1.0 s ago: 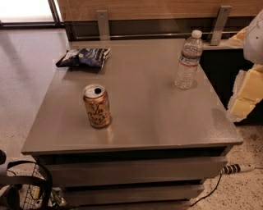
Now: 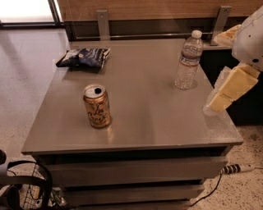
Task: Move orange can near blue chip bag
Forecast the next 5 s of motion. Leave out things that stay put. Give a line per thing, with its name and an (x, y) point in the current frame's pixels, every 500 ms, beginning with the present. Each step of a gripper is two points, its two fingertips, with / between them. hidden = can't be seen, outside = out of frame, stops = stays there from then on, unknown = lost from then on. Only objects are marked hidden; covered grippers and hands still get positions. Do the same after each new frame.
orange soda can: (97, 106) (97, 106) (97, 106) (97, 106) (97, 106) (97, 106) (97, 106) (96, 107) (94, 109) (93, 103) (93, 87)
robot gripper: (206, 111)/(215, 39) (174, 109)/(193, 42) (137, 111)/(164, 53) (121, 113)/(150, 59) (111, 114)/(142, 62) (96, 122)/(128, 69) (84, 126)/(114, 79) (79, 124)/(103, 88) (81, 114)/(96, 94) (80, 107)/(95, 89) (81, 91)/(97, 75)

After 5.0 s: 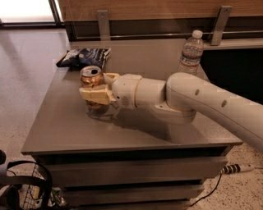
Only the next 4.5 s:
orange soda can: (93, 87) (101, 73) (114, 68) (117, 66) (129, 62) (134, 54) (128, 52) (120, 53) (117, 54) (117, 54)
robot gripper: (81, 91)/(97, 75) (89, 73)/(106, 63) (103, 66)/(120, 60) (106, 65)/(123, 59) (118, 60)/(135, 54) (123, 53)/(141, 46) (118, 52)/(135, 44) (111, 54)/(128, 45) (106, 54)/(124, 48) (106, 53)/(125, 47)

